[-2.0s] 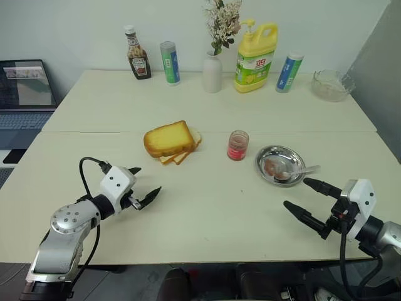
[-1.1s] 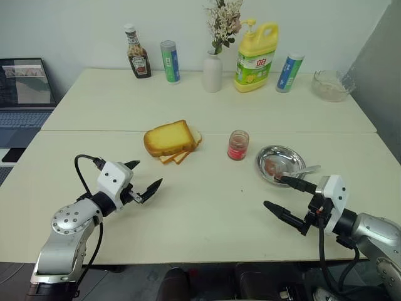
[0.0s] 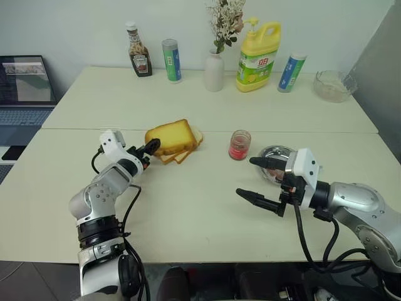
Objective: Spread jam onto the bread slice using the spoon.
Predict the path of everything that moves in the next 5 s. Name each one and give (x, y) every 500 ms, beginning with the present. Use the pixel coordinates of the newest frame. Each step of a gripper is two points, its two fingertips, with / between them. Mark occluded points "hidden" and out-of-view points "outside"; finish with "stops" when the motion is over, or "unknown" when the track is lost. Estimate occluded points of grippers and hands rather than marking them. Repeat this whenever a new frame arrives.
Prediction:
toasted bread slice: (170, 139) (170, 138) (177, 137) (211, 160) (203, 199) stops
left gripper: (149, 149)/(159, 140) (152, 150)/(148, 142) (156, 140)/(158, 136) (185, 152)/(187, 149) (177, 197)/(179, 194) (168, 187)/(178, 193) (162, 167)/(180, 188) (210, 169)/(213, 205) (222, 174)/(221, 211) stops
right gripper: (236, 191)/(249, 160) (236, 192)/(249, 161) (241, 198)/(253, 167) (251, 206)/(261, 174) (251, 224)/(258, 190) (247, 221)/(255, 188) (251, 206)/(265, 179) (287, 178)/(312, 169) (305, 160)/(326, 167) (307, 156)/(315, 163) (309, 155)/(312, 162)

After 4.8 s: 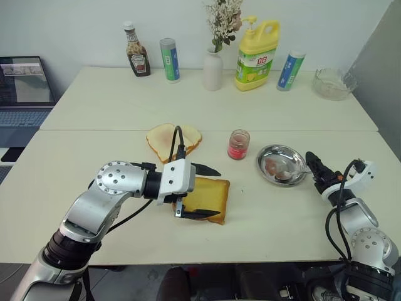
metal spoon: (294, 173) (293, 172) (294, 163) (296, 150) (278, 141) (260, 132) (246, 126) (244, 130) (243, 133) stops
left gripper: (221, 175)/(221, 213) (221, 175)/(221, 213) (213, 161)/(218, 195) (201, 145)/(212, 175) (200, 144)/(212, 171) (198, 142)/(212, 167) stops
right gripper: (308, 153)/(311, 161) (310, 157)/(312, 163) (313, 146)/(315, 152) (318, 128)/(318, 134) (292, 120)/(293, 123) (266, 111)/(268, 112) (244, 107)/(248, 105) (243, 111)/(246, 110) (241, 115)/(244, 114) (242, 118)/(245, 118) (244, 118)/(247, 118)

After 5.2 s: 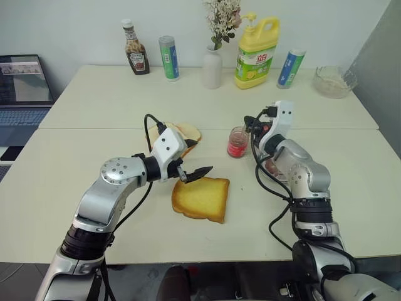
metal spoon: (242, 135) (241, 132) (242, 132) (241, 129) (242, 126) (247, 127) (248, 127) (240, 130) (208, 149) (196, 174) (191, 175)
left gripper: (198, 142)/(213, 167) (197, 142)/(213, 166) (199, 142)/(214, 166) (199, 142)/(214, 166) (199, 142)/(214, 166) (200, 139)/(216, 164) (198, 135)/(215, 159) (190, 141)/(206, 164) (169, 166)/(180, 193) (162, 183)/(173, 211) (167, 183)/(176, 213)
right gripper: (245, 117)/(247, 119) (245, 114)/(247, 117) (250, 114)/(251, 118) (251, 110)/(253, 115) (255, 106)/(256, 111) (266, 105)/(267, 110) (268, 105)/(269, 110) (258, 108)/(260, 113) (217, 119)/(220, 123) (193, 148)/(196, 148) (186, 152)/(189, 150)

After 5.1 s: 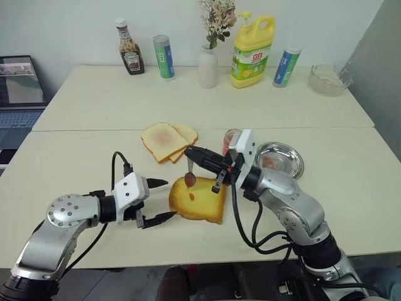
metal spoon: (190, 174) (191, 175) (202, 177) (198, 182) (200, 189) (202, 183) (201, 186) (205, 183) (199, 185) (196, 189) (202, 186)
right gripper: (185, 151)/(188, 149) (189, 152)/(192, 151) (207, 150)/(209, 153) (207, 154)/(209, 157) (207, 161)/(209, 164) (210, 156)/(212, 159) (208, 158)/(210, 162) (213, 156)/(215, 160) (206, 158)/(208, 161) (202, 162)/(204, 165) (210, 160)/(212, 164)

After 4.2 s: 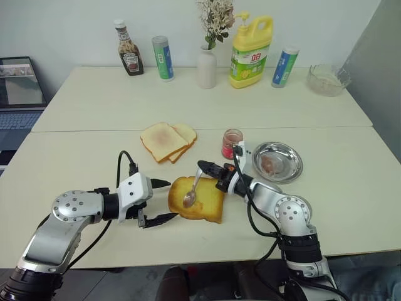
metal spoon: (193, 190) (198, 188) (204, 186) (211, 182) (210, 187) (209, 192) (218, 184) (264, 162) (305, 156) (300, 158) (299, 160)
left gripper: (171, 184)/(179, 214) (172, 186)/(179, 216) (173, 187)/(179, 218) (174, 189)/(180, 220) (175, 188)/(182, 219) (177, 186)/(183, 218) (186, 180)/(191, 212) (211, 166)/(216, 200) (235, 157)/(241, 192) (241, 157)/(248, 191) (244, 158)/(251, 192)
right gripper: (198, 162)/(200, 166) (205, 161)/(207, 164) (213, 160)/(215, 163) (222, 158)/(224, 162) (221, 162)/(223, 166) (219, 167)/(221, 170) (230, 157)/(232, 161) (283, 137)/(284, 142) (328, 136)/(328, 141) (319, 139)/(320, 144) (316, 141)/(316, 147)

